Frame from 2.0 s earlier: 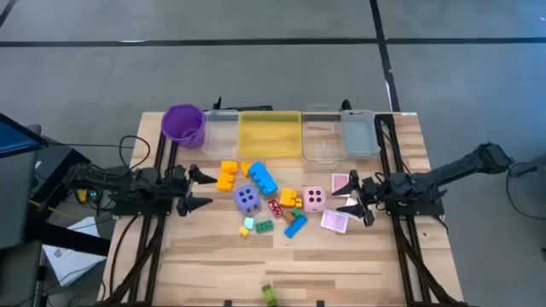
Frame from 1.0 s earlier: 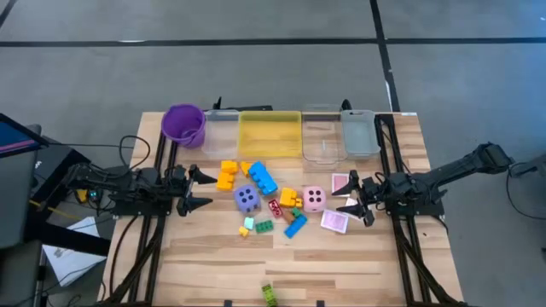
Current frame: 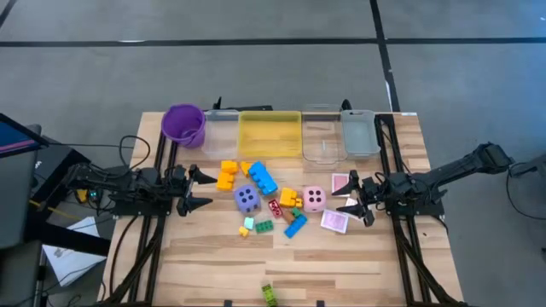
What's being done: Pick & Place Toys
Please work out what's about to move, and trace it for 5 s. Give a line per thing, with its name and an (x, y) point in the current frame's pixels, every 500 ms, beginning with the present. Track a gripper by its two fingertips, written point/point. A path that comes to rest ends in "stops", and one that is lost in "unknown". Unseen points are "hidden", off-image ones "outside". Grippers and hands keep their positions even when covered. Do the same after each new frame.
robot's left gripper: (218, 182)/(213, 201) (218, 182)/(213, 201) (218, 182)/(213, 201) (218, 182)/(213, 201) (218, 182)/(213, 201) (218, 182)/(213, 201) (218, 182)/(213, 201) (211, 172)/(201, 190) (204, 166)/(194, 186) (202, 155)/(196, 173) (207, 150)/(208, 164)
robot's right gripper: (336, 208)/(332, 195) (336, 208)/(332, 195) (336, 208)/(332, 195) (336, 208)/(332, 195) (336, 208)/(332, 195) (336, 208)/(332, 195) (336, 208)/(332, 194) (337, 199)/(334, 184) (333, 201)/(331, 187) (332, 196)/(331, 181) (332, 195)/(331, 181)

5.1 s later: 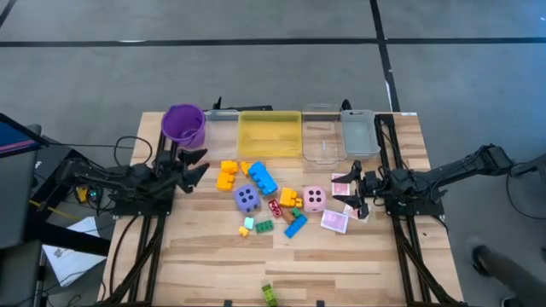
robot's left gripper: (209, 151)/(212, 164) (221, 163)/(225, 177) (234, 167)/(241, 186) (250, 160)/(252, 182) (265, 166)/(257, 186) (271, 167)/(261, 186) (271, 170)/(261, 189) (271, 173)/(260, 191) (267, 172)/(256, 189) (266, 166)/(257, 184) (262, 169)/(256, 182)

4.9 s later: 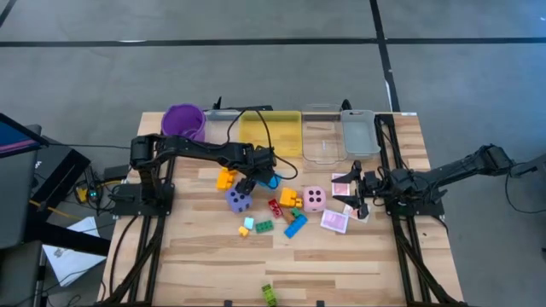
large blue block: (267, 176) (268, 175) (268, 158) (231, 112) (216, 122) (223, 140) stops
robot's left gripper: (263, 168)/(255, 183) (263, 167)/(256, 180) (259, 148)/(257, 164) (219, 118)/(229, 129) (209, 128)/(222, 133) (210, 130)/(225, 137) (240, 146)/(247, 157) (264, 161)/(265, 180) (257, 188)/(253, 208) (259, 201)/(259, 220) (261, 214)/(262, 232)

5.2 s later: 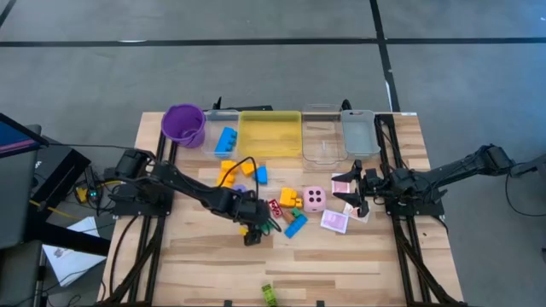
green brick: (264, 227) (264, 227) (264, 227) (264, 226) (264, 226) (264, 225) (267, 219) (271, 209) (275, 199) stops
purple die: (238, 199) (238, 198) (238, 198) (236, 196) (233, 193) (229, 191) stops
orange square block: (225, 180) (225, 180) (225, 180) (223, 178) (220, 176) (217, 173) stops
robot's left gripper: (260, 214)/(262, 232) (259, 215)/(261, 233) (259, 215)/(261, 234) (247, 203)/(250, 221) (262, 210)/(262, 229) (265, 215)/(262, 233) (259, 219)/(258, 227) (268, 205)/(267, 213) (275, 199)/(274, 206) stops
robot's right gripper: (333, 193)/(331, 179) (332, 193)/(331, 179) (332, 193)/(331, 179) (332, 193)/(331, 179) (332, 193)/(331, 179) (332, 193)/(331, 179) (332, 193)/(331, 179) (333, 195)/(332, 181) (327, 201)/(326, 183) (293, 199)/(292, 182) (282, 201)/(280, 185)

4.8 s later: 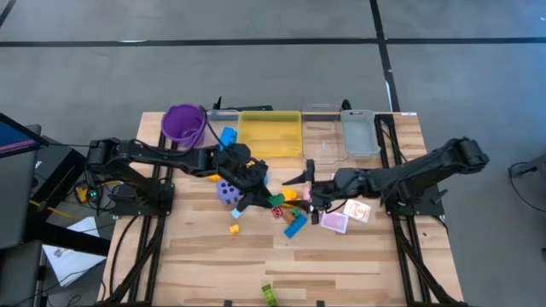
green brick: (276, 200) (276, 201) (275, 199) (276, 194) (279, 192) (281, 188) (282, 184) stops
robot's left gripper: (274, 201)/(272, 206) (275, 200)/(274, 205) (274, 196)/(273, 202) (272, 196)/(272, 202) (278, 193)/(277, 198) (280, 185)/(279, 190) stops
robot's right gripper: (283, 201)/(281, 184) (283, 201)/(281, 185) (283, 202)/(281, 185) (283, 203)/(281, 187) (283, 202)/(281, 186) (282, 200)/(281, 184) (282, 200)/(281, 184) (281, 192)/(281, 183) (282, 193)/(281, 184) (283, 196)/(281, 180) (281, 188)/(281, 179)

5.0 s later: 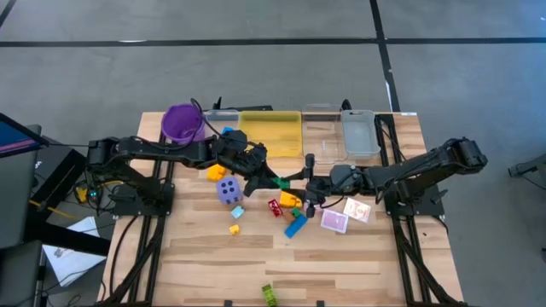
green brick: (281, 182) (280, 181) hidden hidden hidden (357, 142) stops
robot's left gripper: (280, 182)/(280, 187) (281, 179)/(280, 186) (276, 151)/(277, 160) (266, 121)/(271, 131) (262, 121)/(267, 131) (260, 125)/(265, 135) (279, 155)/(280, 167) (288, 188)/(286, 202) (275, 192)/(277, 205) (272, 196)/(274, 207) (272, 194)/(268, 207)
robot's right gripper: (281, 188)/(281, 179) (282, 183)/(282, 177) (291, 155)/(294, 149) (318, 123)/(323, 121) (353, 118)/(359, 118) (355, 122)/(371, 120) (329, 154)/(342, 144) (321, 182)/(331, 169) (321, 203)/(327, 188) (313, 199)/(321, 184) (306, 194)/(312, 178)

